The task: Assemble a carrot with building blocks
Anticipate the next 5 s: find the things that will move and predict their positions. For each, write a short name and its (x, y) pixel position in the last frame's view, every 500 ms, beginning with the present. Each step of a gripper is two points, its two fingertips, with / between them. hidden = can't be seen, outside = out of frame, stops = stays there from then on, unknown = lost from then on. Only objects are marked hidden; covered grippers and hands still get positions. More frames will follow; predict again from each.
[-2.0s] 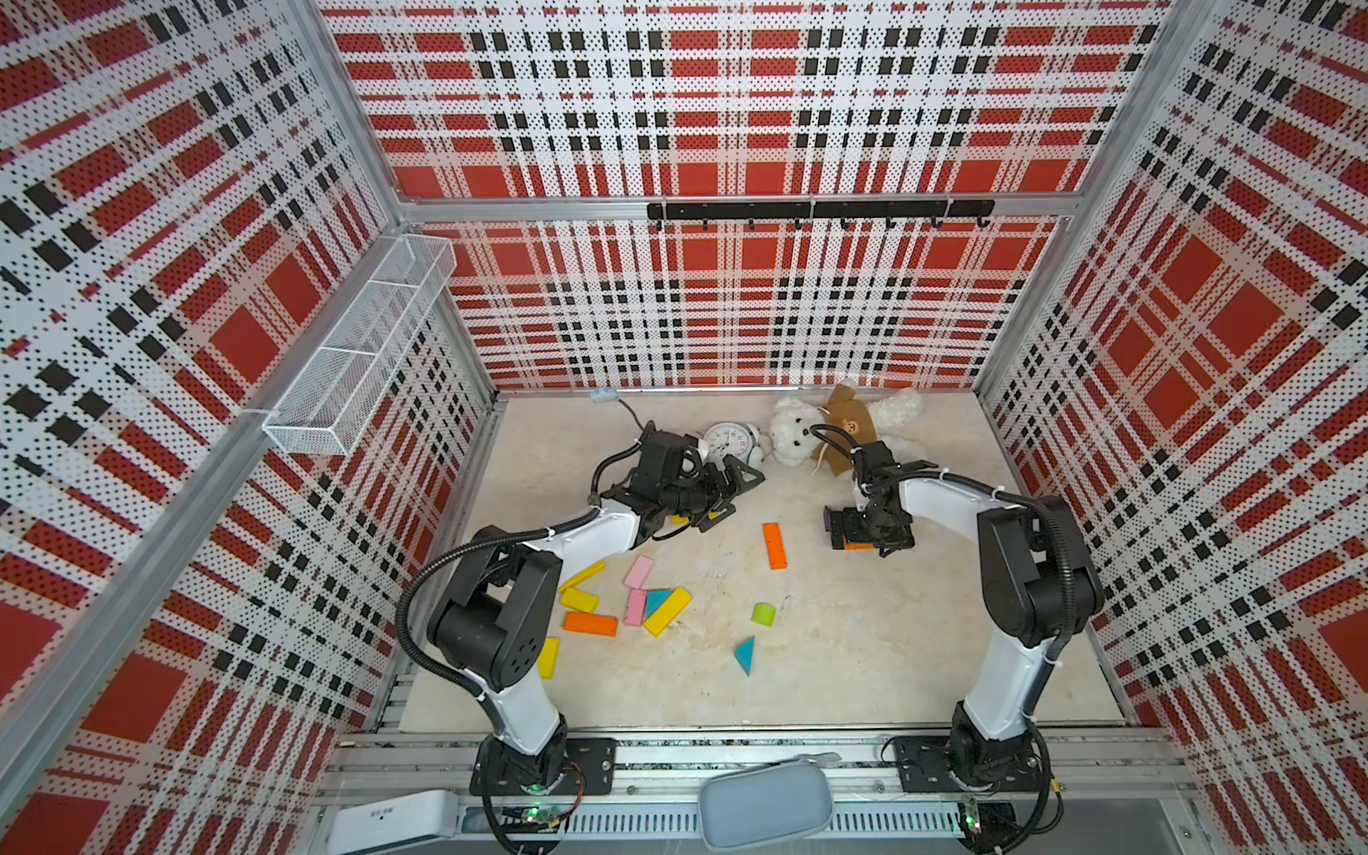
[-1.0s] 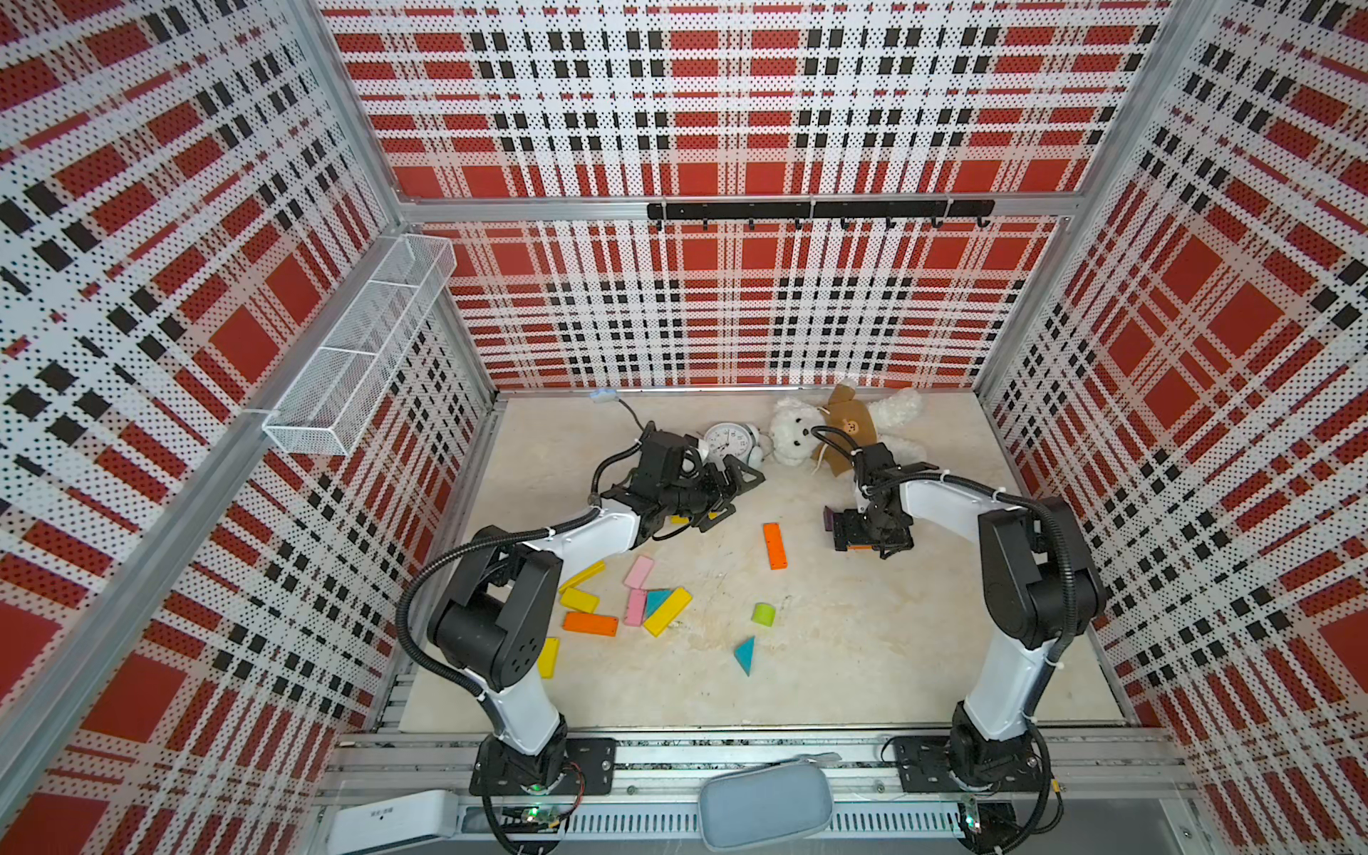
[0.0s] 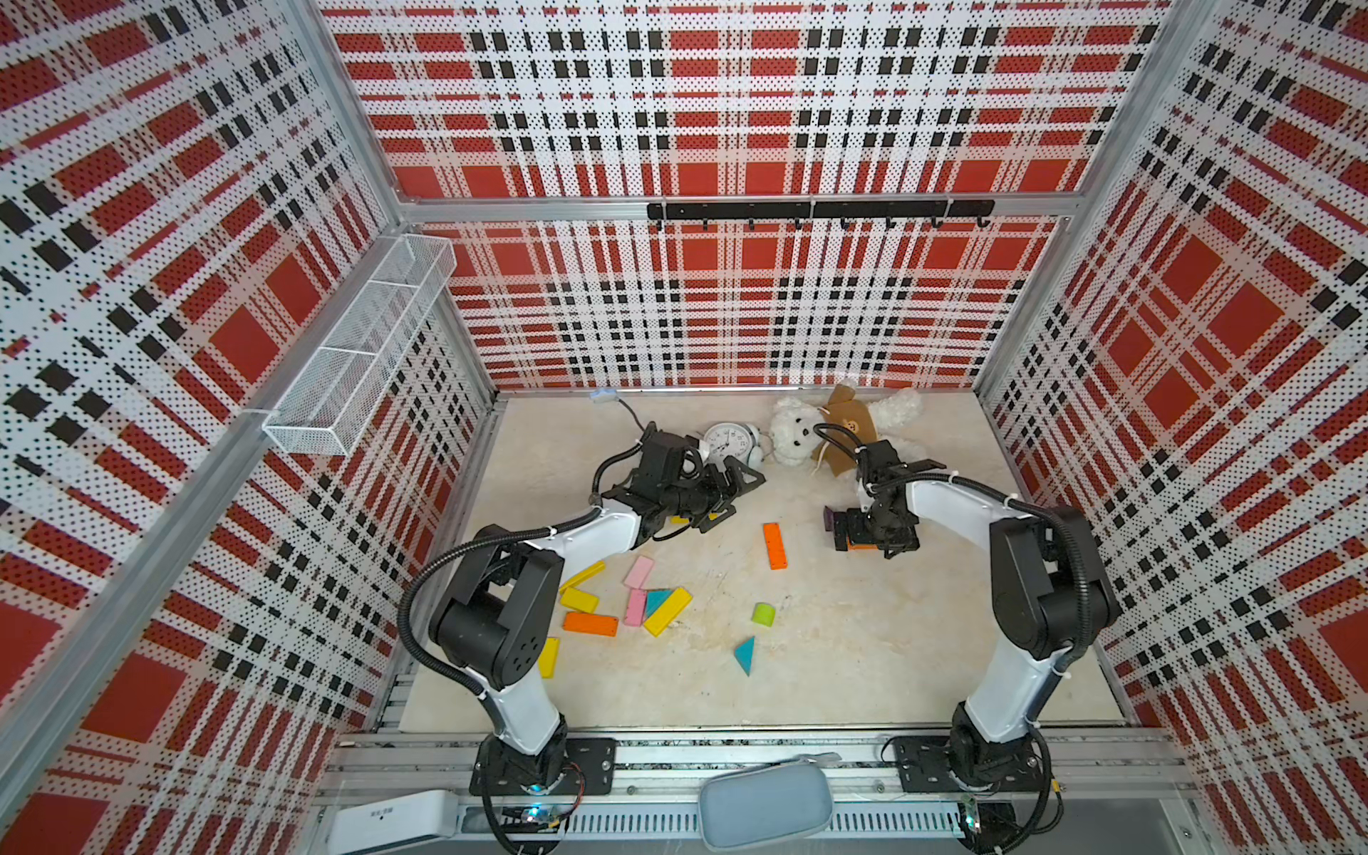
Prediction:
robot's left gripper: (736, 509)/(765, 479) (708, 492)/(733, 460) (661, 471)/(682, 435) (643, 467)/(662, 429) (648, 468)/(667, 430) (652, 469)/(672, 432) (659, 470)/(679, 434) (664, 472)/(685, 436) stops
robot's right gripper: (838, 547)/(887, 547) (800, 538)/(847, 531) (751, 536)/(791, 530) (725, 538)/(761, 533) (710, 563)/(747, 554) (734, 540)/(782, 525) (747, 557)/(794, 538) (742, 569)/(787, 553) (745, 572)/(791, 557) (747, 572)/(790, 560) (769, 553)/(814, 543)

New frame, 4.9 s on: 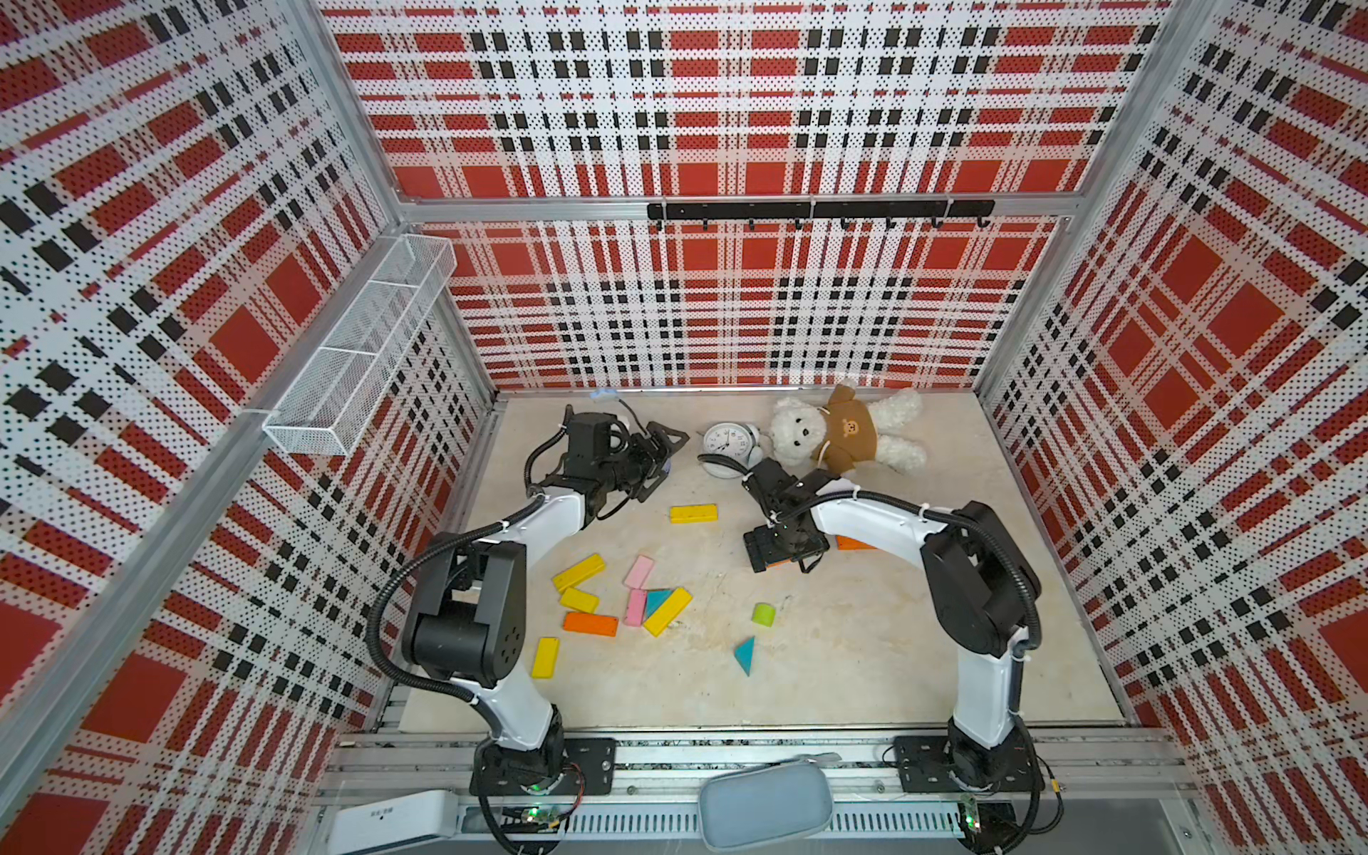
robot's left gripper: (667, 473)/(689, 437) (713, 490)/(739, 459) (733, 506)/(761, 477) stops
robot's right gripper: (758, 562)/(801, 550) (845, 561)/(892, 561) (842, 567)/(888, 567) (840, 562)/(885, 561) (840, 561)/(885, 560) (840, 558)/(885, 558) (839, 557)/(885, 558) (837, 556)/(886, 557) (837, 556)/(886, 557) (846, 541)/(895, 542) (864, 561)/(910, 564)

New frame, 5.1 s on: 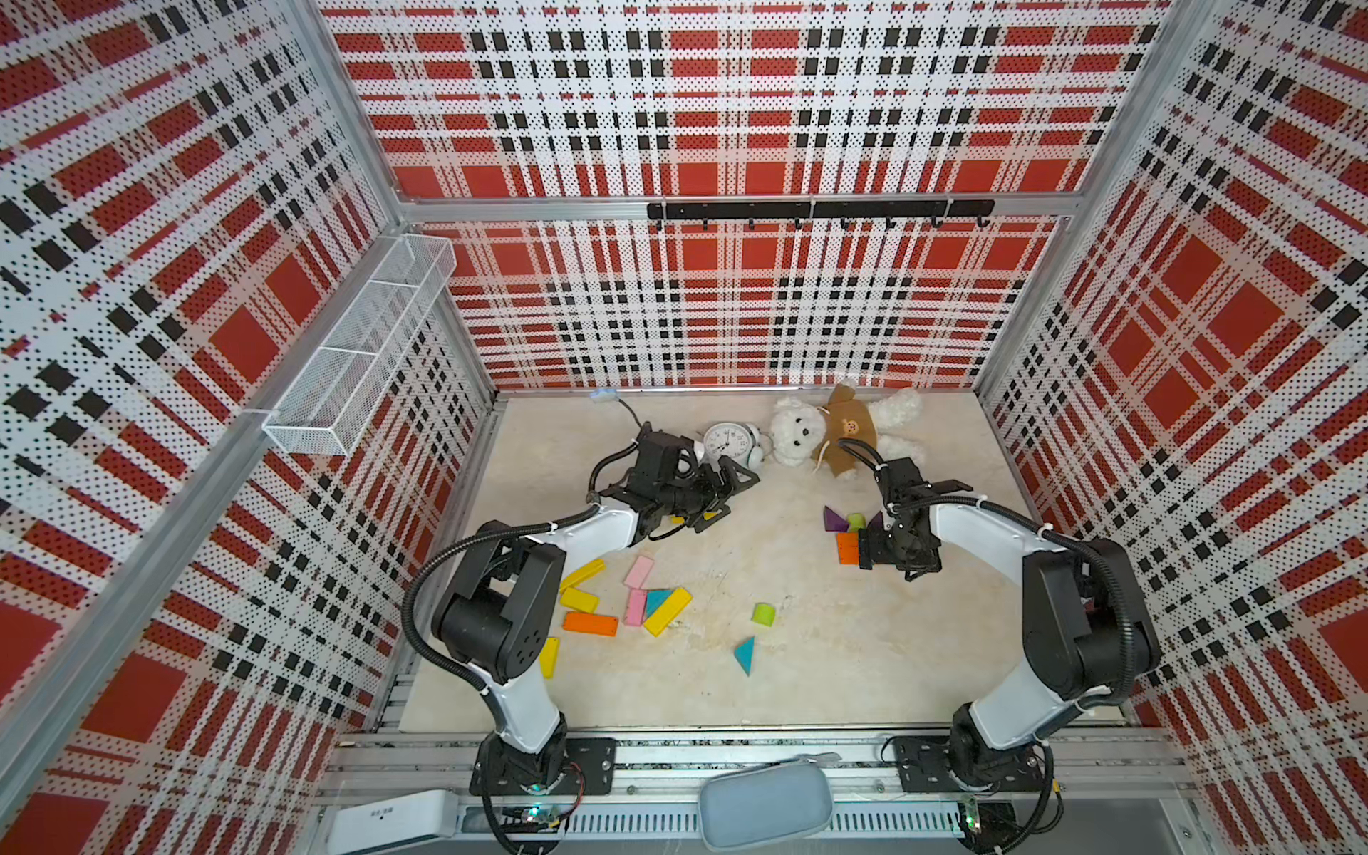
robot's left gripper: (730, 509)/(758, 479) (730, 509)/(758, 478) (730, 509)/(758, 478) (728, 507)/(756, 477) (662, 470)/(686, 435) (611, 442)/(644, 409) (534, 529)/(551, 480) (534, 568)/(547, 516) (537, 562)/(548, 512) (537, 557)/(547, 508) (538, 545)/(544, 496)
robot's right gripper: (863, 564)/(909, 567) (865, 568)/(910, 571) (868, 567)/(915, 570) (869, 566)/(916, 570) (788, 543)/(834, 536) (757, 543)/(795, 534) (638, 629)/(651, 613) (593, 637)/(606, 610) (595, 639)/(603, 621) (599, 643)/(607, 625) (612, 635)/(620, 620)

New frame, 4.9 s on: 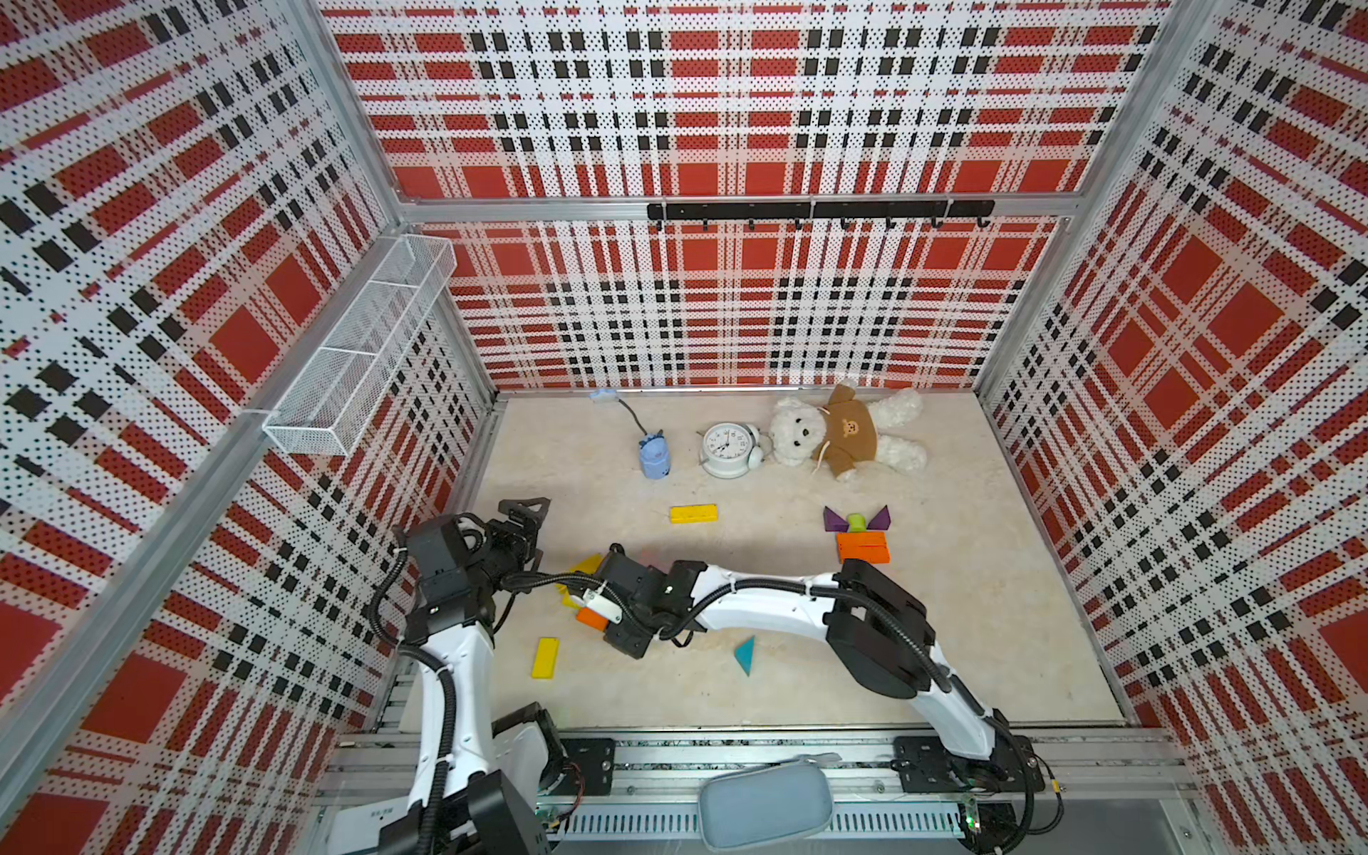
orange rectangular block: (601, 624) (703, 578) (743, 575) (750, 573) (752, 575) (752, 575) hidden hidden hidden hidden hidden
robot's left gripper: (539, 550)/(546, 500) (580, 491)/(597, 449) (662, 462)/(696, 431) (659, 474)/(688, 443) (663, 472)/(692, 441) (664, 473)/(693, 441) (665, 473)/(693, 442) (665, 472)/(693, 441) (665, 471)/(693, 440) (697, 482)/(727, 455) (702, 485)/(732, 458)
robot's right gripper: (611, 640)/(618, 625) (699, 587)/(709, 575) (751, 595)/(762, 583) (765, 579)/(785, 561) (746, 584)/(782, 552) (733, 588)/(770, 558) (731, 594)/(769, 565) (730, 588)/(769, 564) (745, 575)/(785, 553) (841, 564)/(890, 558) (847, 568)/(894, 566)

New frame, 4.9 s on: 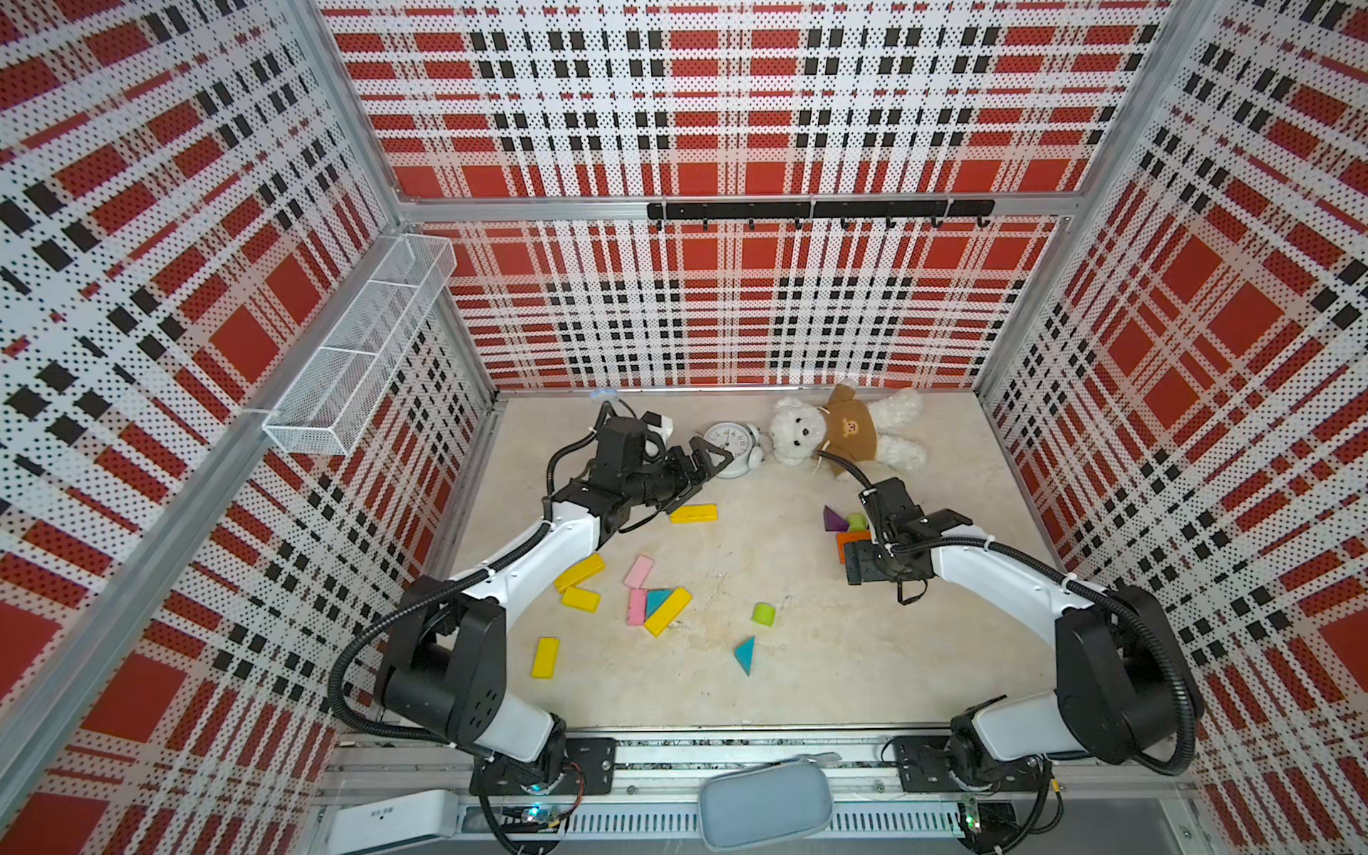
robot's left gripper: (702, 485)/(732, 458) (702, 485)/(733, 458) (702, 485)/(733, 458) (702, 485)/(733, 458) (703, 485)/(733, 458) (703, 485)/(734, 458) (703, 486)/(734, 459) (705, 486)/(735, 459) (706, 485)/(736, 459) (637, 465)/(660, 430) (565, 458)/(582, 416)
robot's right gripper: (851, 569)/(899, 566) (843, 578)/(890, 578) (845, 578)/(892, 579) (844, 578)/(892, 578) (843, 576)/(891, 577) (842, 574)/(891, 575) (843, 574)/(892, 575) (842, 572)/(891, 573) (841, 568)/(892, 569) (747, 564)/(789, 545) (632, 586)/(665, 551)

